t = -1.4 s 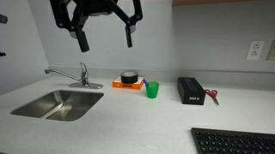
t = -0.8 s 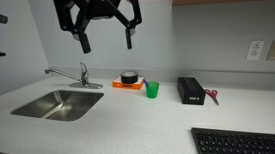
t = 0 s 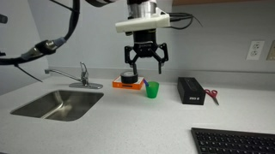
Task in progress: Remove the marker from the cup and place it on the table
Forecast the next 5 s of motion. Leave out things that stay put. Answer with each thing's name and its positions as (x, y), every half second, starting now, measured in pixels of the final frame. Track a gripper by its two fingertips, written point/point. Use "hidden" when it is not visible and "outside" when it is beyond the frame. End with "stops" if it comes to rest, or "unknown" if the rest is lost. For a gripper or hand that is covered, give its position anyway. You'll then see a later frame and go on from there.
marker with blue cap: (149, 87) (149, 87) (149, 87) (149, 87) (149, 87) (149, 85) (147, 75) (134, 73) (124, 87) (123, 98) (121, 102)
gripper: (160, 73)/(137, 75) (164, 72)/(142, 73) (157, 76)/(139, 76) (151, 83)/(136, 82) (151, 83)/(140, 82) (148, 83)/(146, 83) (150, 72)/(148, 72) (132, 66)/(130, 66) (123, 86)/(121, 85) (123, 101)/(121, 101) (127, 99)/(118, 98)

